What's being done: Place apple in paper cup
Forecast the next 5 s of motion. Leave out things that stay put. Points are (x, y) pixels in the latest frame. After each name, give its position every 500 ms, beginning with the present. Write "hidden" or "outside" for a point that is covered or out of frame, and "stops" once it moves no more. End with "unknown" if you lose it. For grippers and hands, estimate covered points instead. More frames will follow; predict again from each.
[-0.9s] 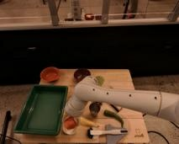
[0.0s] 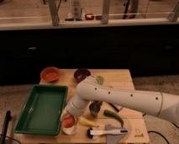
red apple: (69, 122) (70, 126) stops

